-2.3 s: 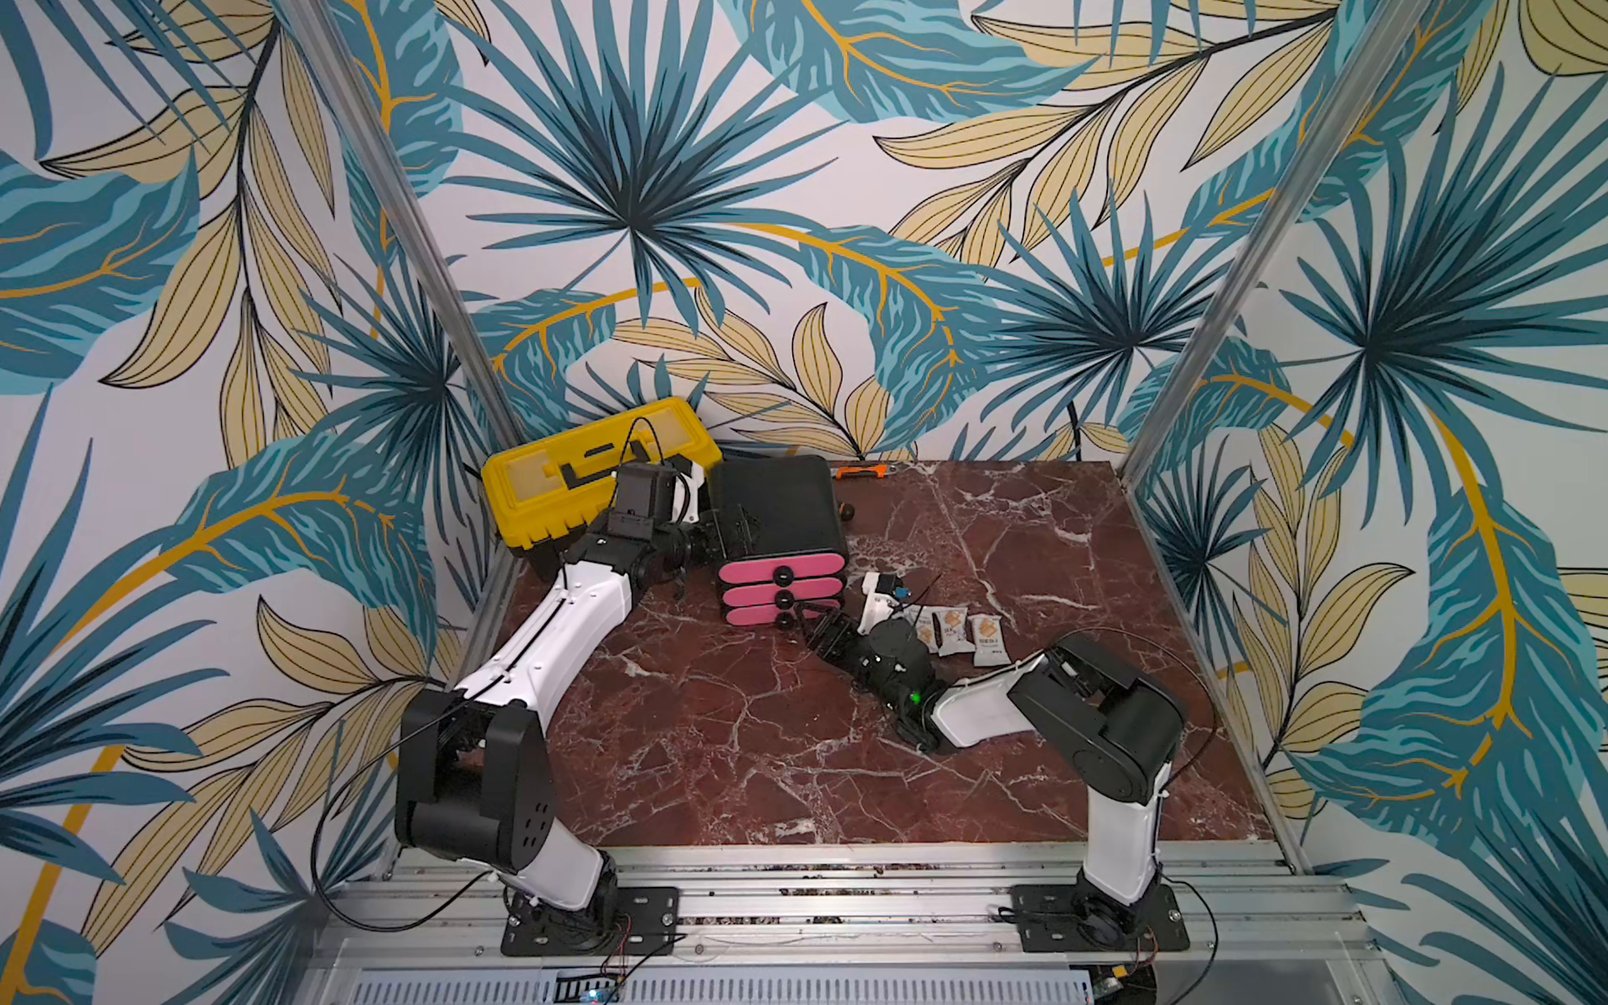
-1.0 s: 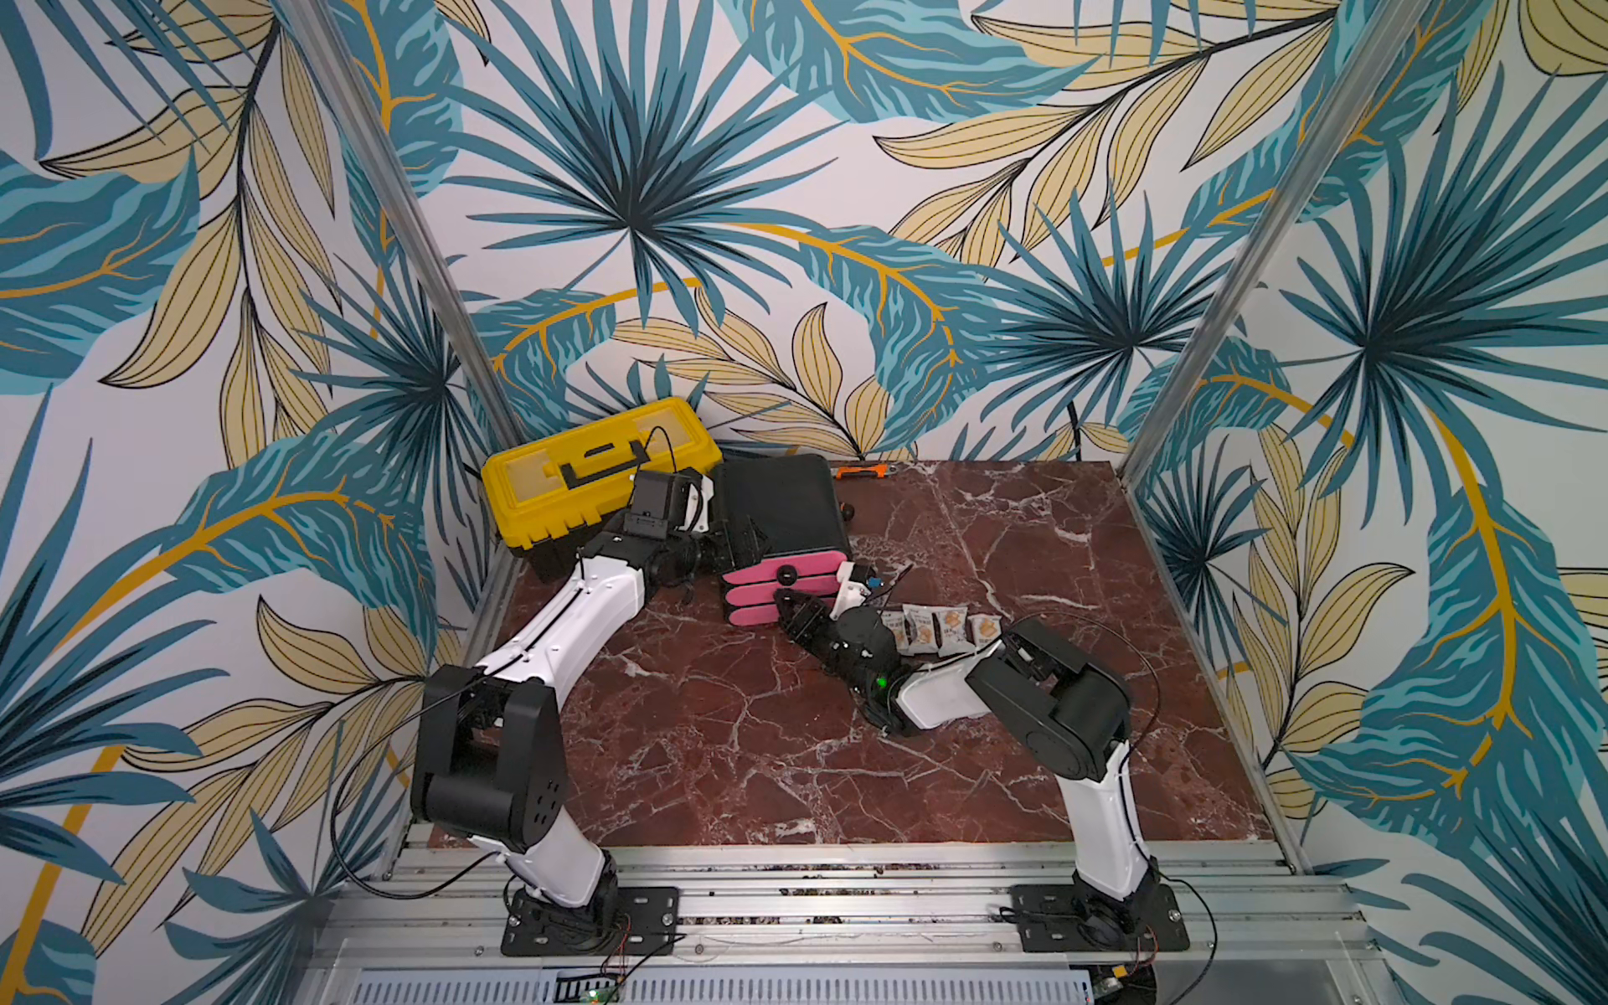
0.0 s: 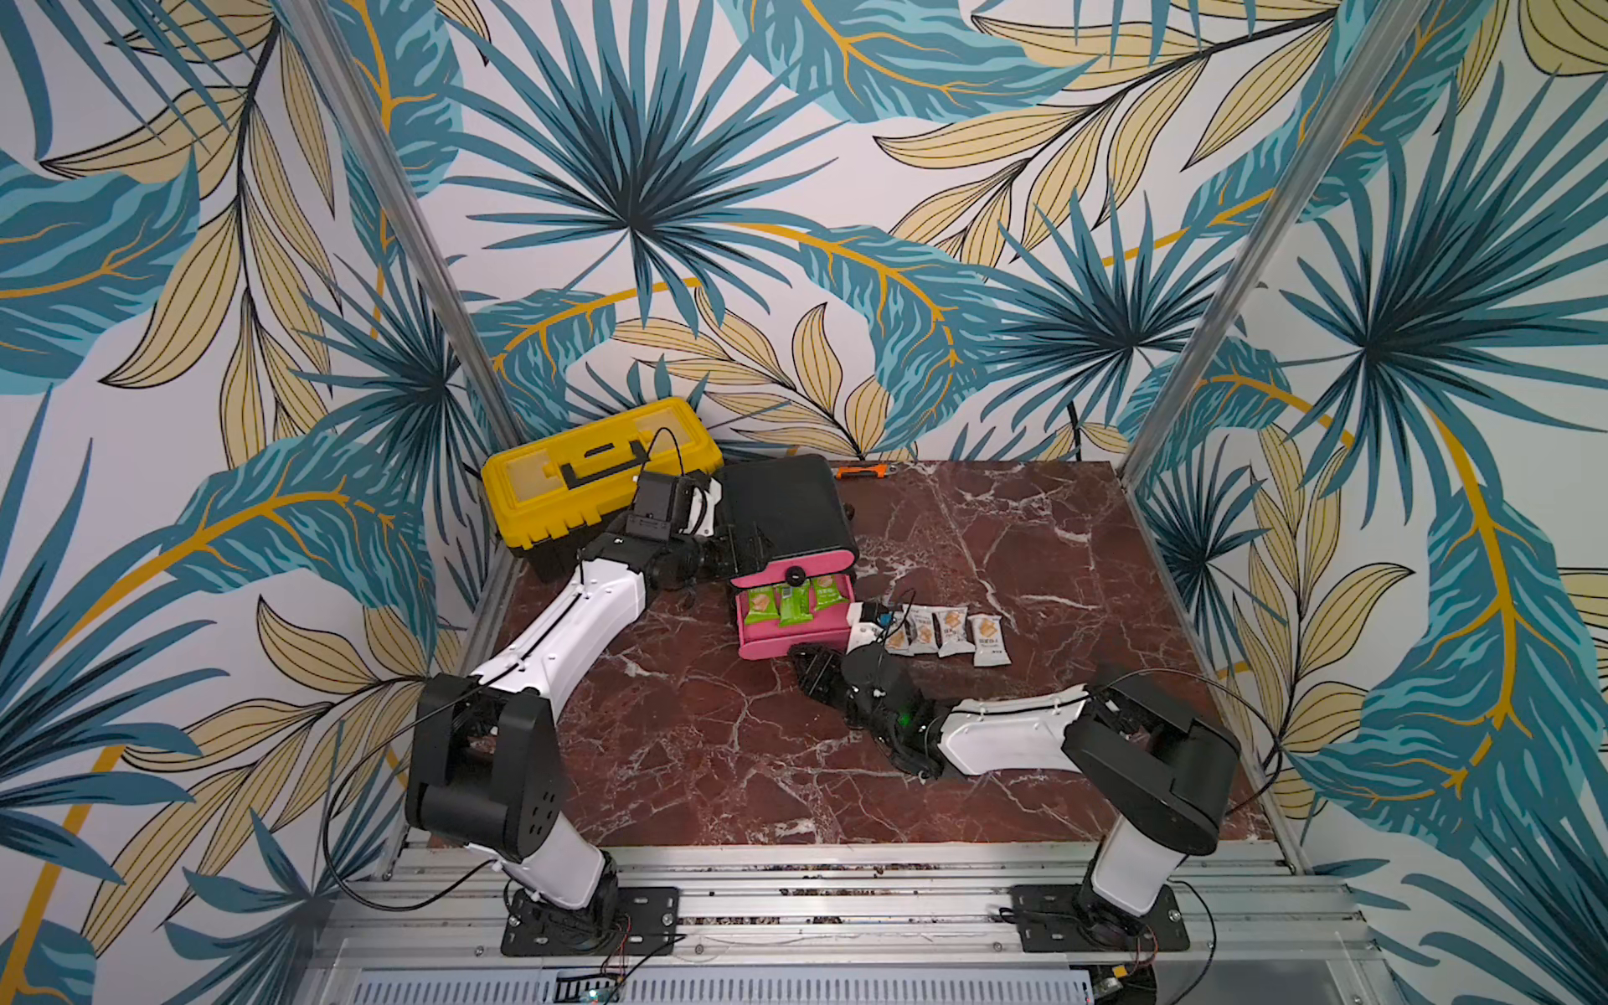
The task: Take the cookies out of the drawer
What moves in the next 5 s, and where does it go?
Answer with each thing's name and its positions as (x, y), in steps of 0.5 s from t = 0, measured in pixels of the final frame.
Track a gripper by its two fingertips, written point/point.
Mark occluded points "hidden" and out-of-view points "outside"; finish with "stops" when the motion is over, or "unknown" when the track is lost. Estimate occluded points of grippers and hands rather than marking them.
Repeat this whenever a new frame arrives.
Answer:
pink drawer with black knob: (791, 598) (797, 617) (800, 627) stops
green cookie packet: (761, 603) (763, 617) (767, 636) (773, 663) stops
left gripper: (759, 533)/(764, 558) (731, 548)/(740, 579) (716, 591)/(728, 625) (712, 643)/(722, 674) (717, 657)/(728, 688) (725, 662)/(737, 695) (748, 656)/(757, 692) (753, 649)/(761, 687) (720, 648)/(730, 688) (723, 654)/(734, 695) (731, 649)/(743, 691)

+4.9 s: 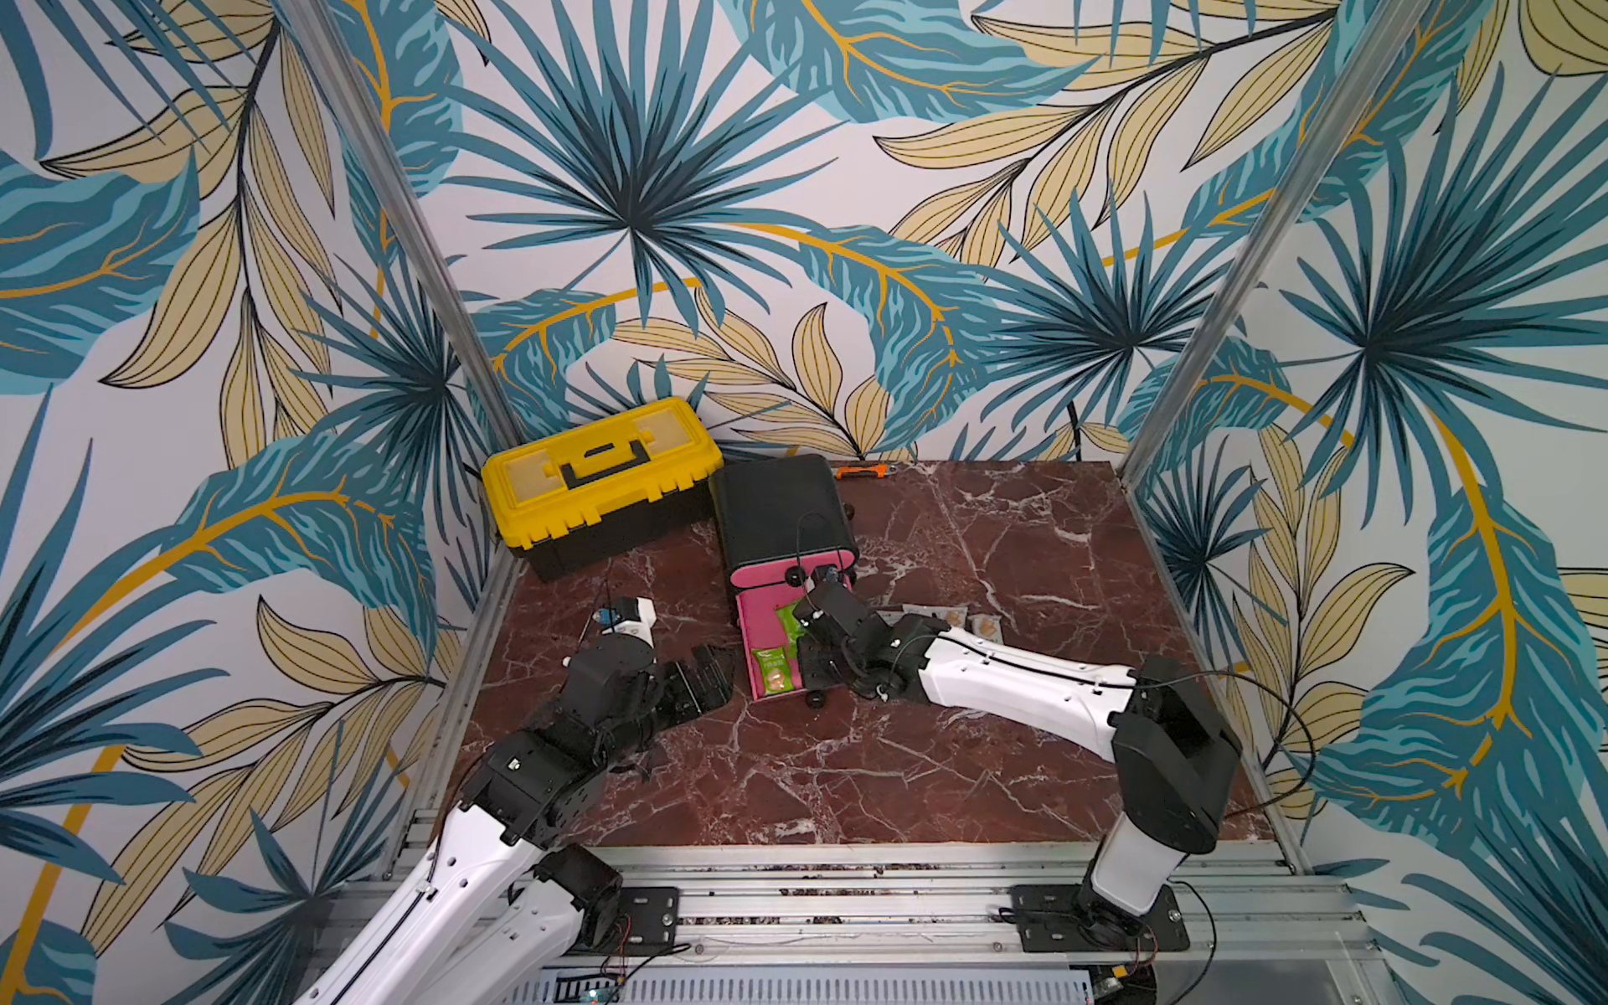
left gripper: (721, 648)/(734, 691) (771, 652)/(780, 691) (811, 654)/(815, 690) (802, 648)/(802, 686) (776, 647)/(778, 689) (739, 653)/(749, 691) (724, 663)/(734, 693) (724, 671)/(734, 696) stops
right gripper: (801, 656)/(807, 636) (861, 674)/(865, 654) (905, 689)/(908, 669) (890, 691)/(892, 672) (881, 692)/(884, 664) (829, 686)/(829, 656) (769, 683)/(771, 653) stops

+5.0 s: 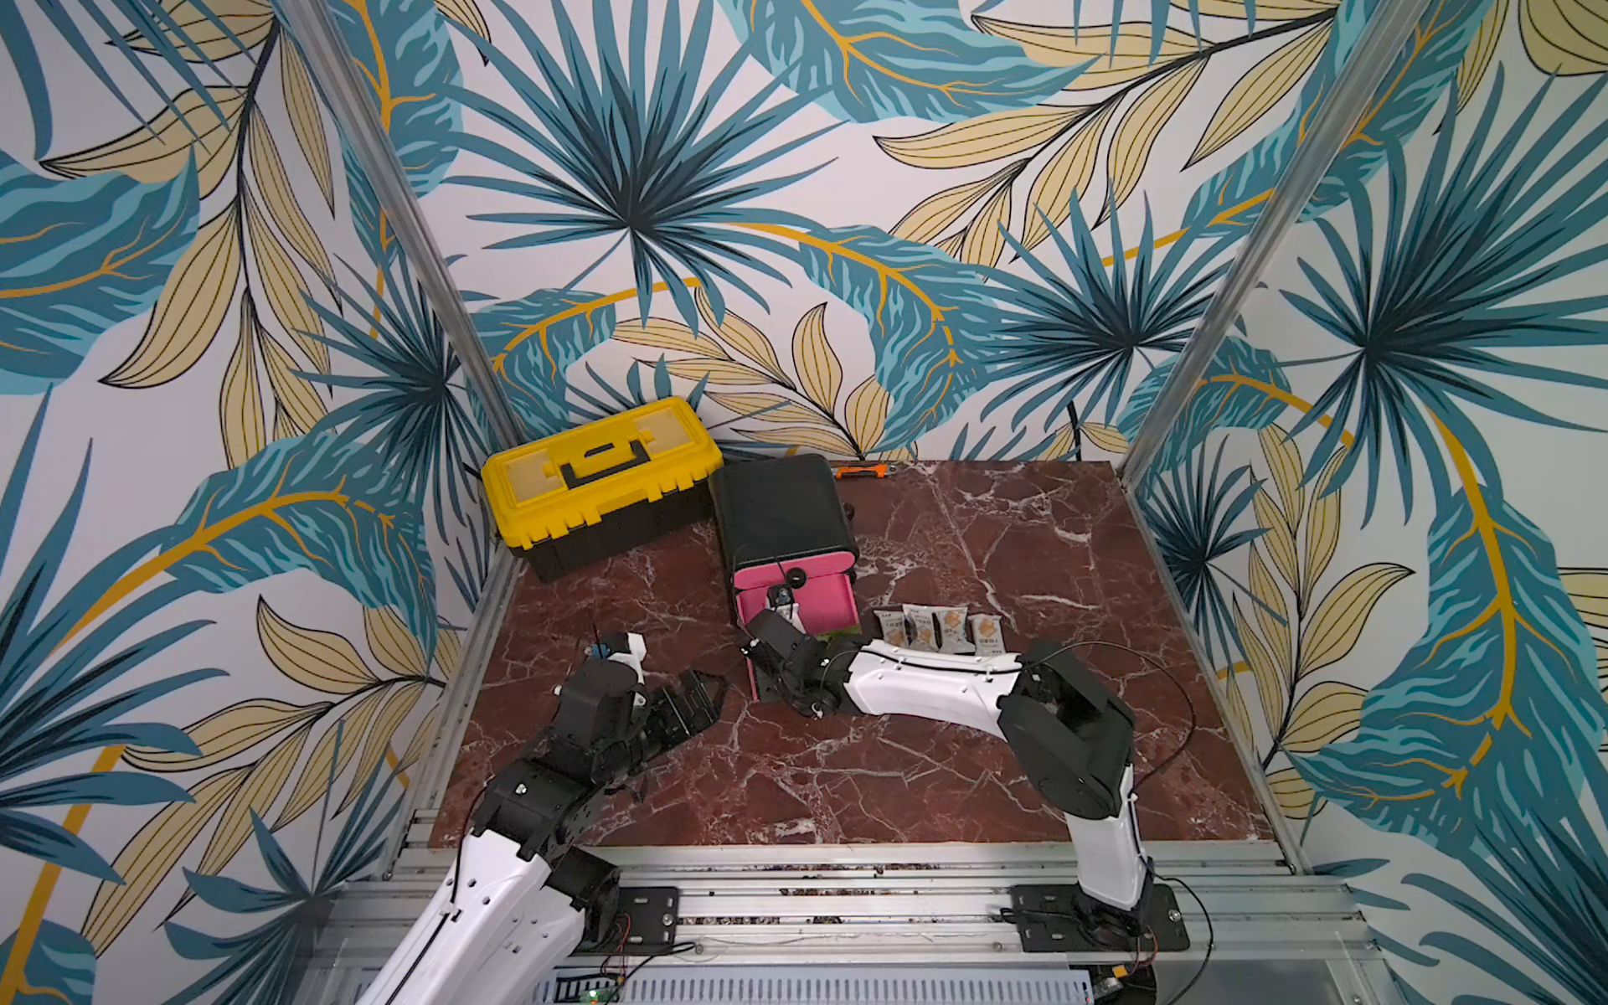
left gripper: (716, 676)/(724, 701) (721, 666)/(731, 696) (768, 659)/(770, 693) (796, 647)/(790, 687) (793, 649)/(785, 689) (783, 652)/(778, 692) (760, 656)/(760, 696) (723, 660)/(736, 695) (722, 669)/(734, 703) (729, 667)/(739, 701) (756, 653)/(763, 691)
right gripper: (759, 681)/(764, 663) (781, 676)/(784, 658) (866, 691)/(869, 673) (927, 702)/(930, 684) (921, 706)/(923, 686) (914, 693)/(917, 666) (907, 687)/(909, 656) (851, 679)/(852, 645) (806, 671)/(811, 645) (804, 673)/(811, 653) (838, 675)/(843, 657)

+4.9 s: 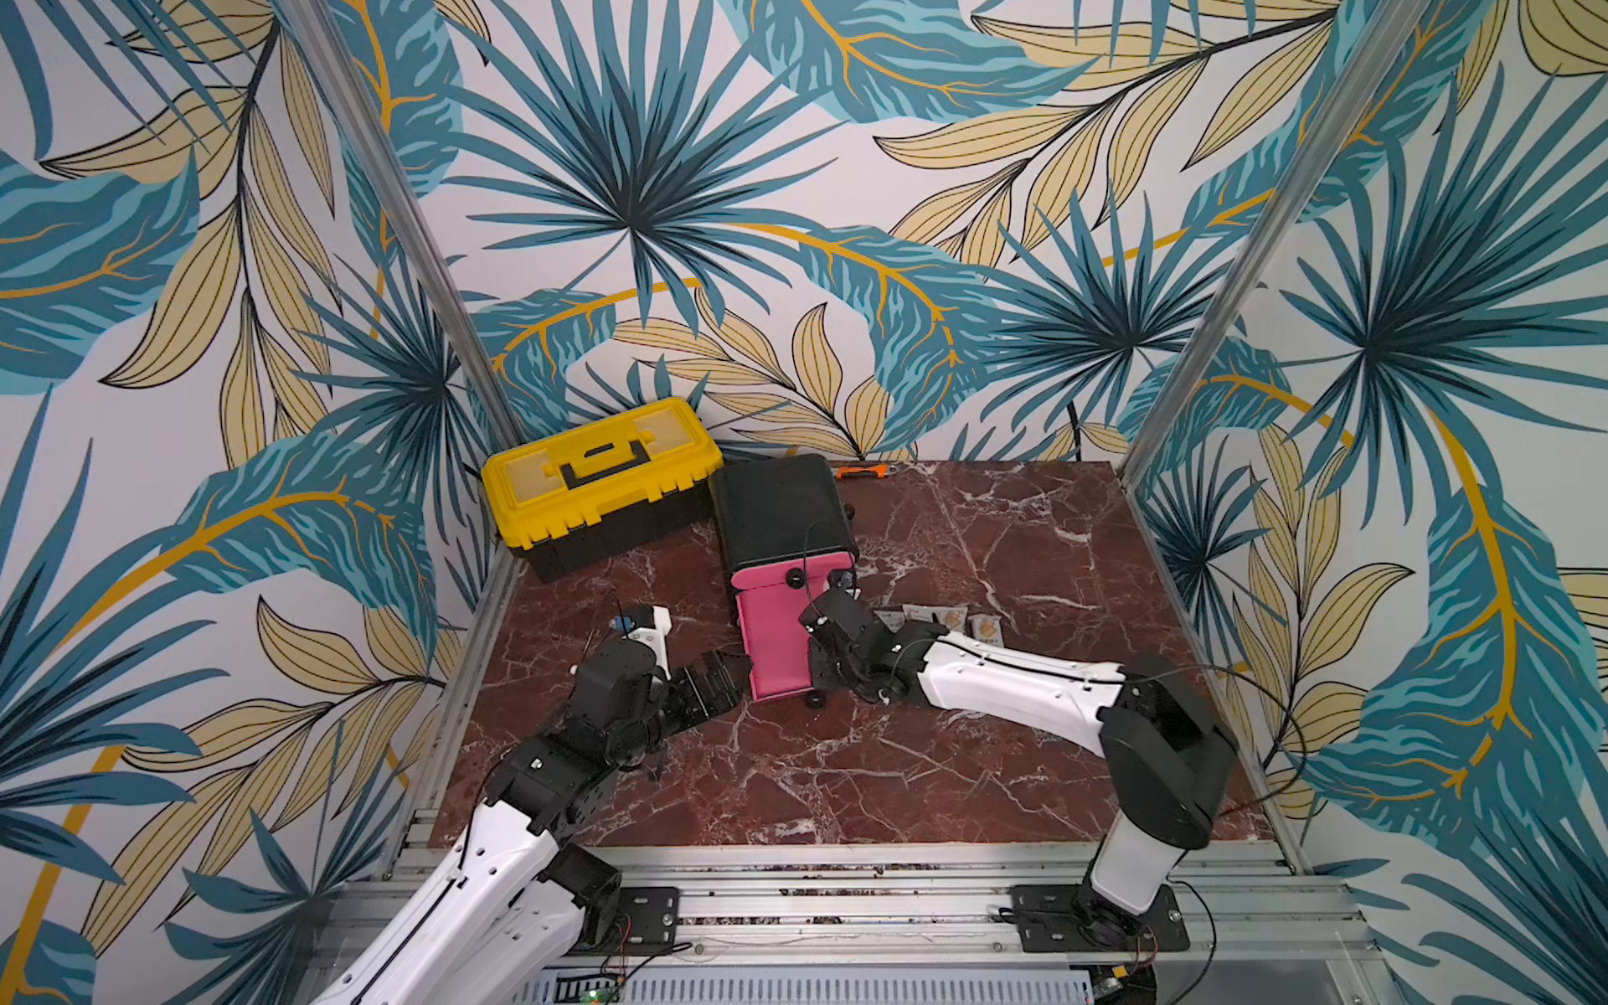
left gripper: (741, 653)/(749, 691) (817, 653)/(819, 693) (820, 647)/(820, 693) (824, 641)/(822, 693) (757, 644)/(767, 692) (721, 653)/(738, 696) stops
right gripper: (814, 671)/(819, 653) (937, 691)/(940, 673) (943, 693)/(946, 673) (950, 696)/(952, 673) (938, 676)/(941, 645) (910, 673)/(912, 638) (849, 676)/(852, 641) (838, 676)/(843, 645) (828, 676)/(834, 650) stops

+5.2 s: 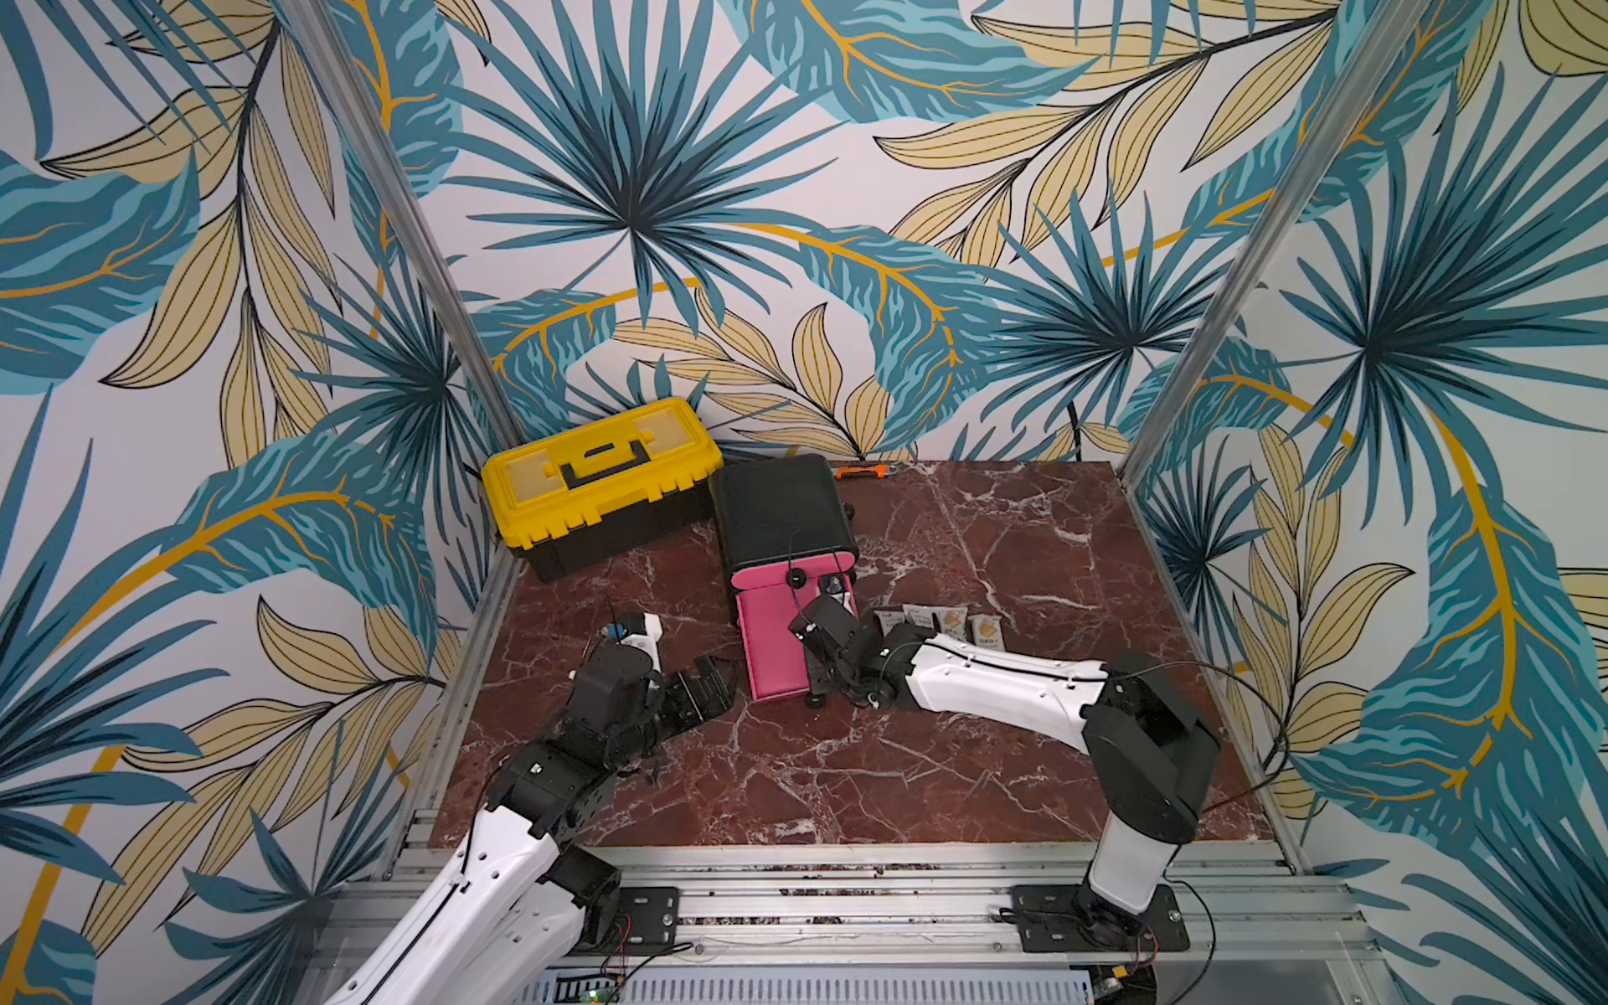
pink drawer with black knob: (801, 636) (801, 636) (801, 636) (801, 636) (801, 636) (801, 636) (801, 636) (797, 627) (790, 607) stops
left gripper: (726, 658)/(736, 696) (745, 650)/(747, 686) (753, 629)/(752, 666) (738, 606)/(745, 646) (724, 583)/(739, 626) (734, 555)/(749, 588) (742, 541)/(753, 567) (750, 538)/(759, 563) (753, 536)/(762, 562) (744, 530)/(754, 557) (731, 524)/(741, 549)
right gripper: (819, 671)/(827, 653) (895, 680)/(899, 662) (945, 684)/(948, 663) (954, 681)/(958, 653) (962, 678)/(967, 643) (895, 719)/(897, 686) (857, 721)/(866, 694) (823, 698)/(837, 676) (805, 666)/(817, 641) (807, 658)/(816, 627) (821, 681)/(833, 657)

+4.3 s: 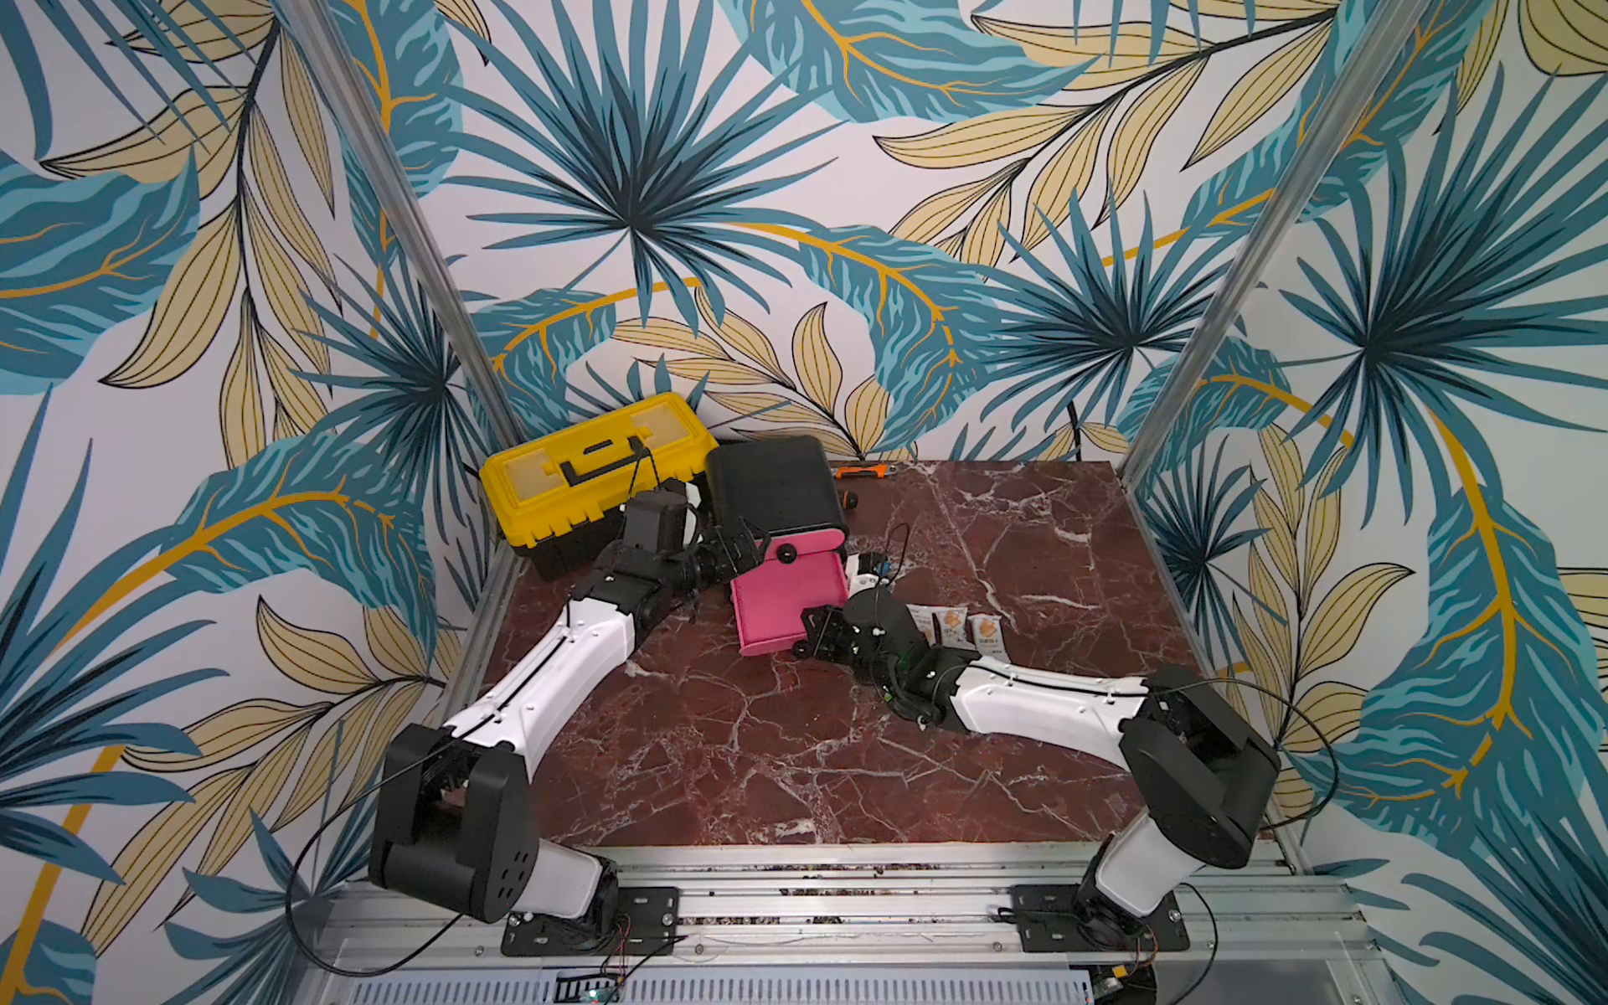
pink drawer with black knob: (789, 598) (790, 600) (789, 591) (784, 570) (782, 554) (781, 545) stops
left gripper: (749, 533)/(759, 560) (736, 526)/(746, 552) (730, 523)/(740, 549) (733, 524)/(743, 551) (728, 528)/(738, 556) (725, 528)/(735, 557) (723, 525)/(733, 555) (721, 523)/(731, 553) (723, 518)/(732, 547) stops
right gripper: (801, 648)/(809, 616) (816, 672)/(826, 645) (813, 668)/(827, 648) (791, 628)/(806, 613) (788, 603)/(805, 590) (789, 591)/(807, 578) (794, 588)/(812, 574) (799, 585)/(817, 570) (791, 596)/(809, 581) (783, 606)/(801, 591) (781, 606)/(799, 590)

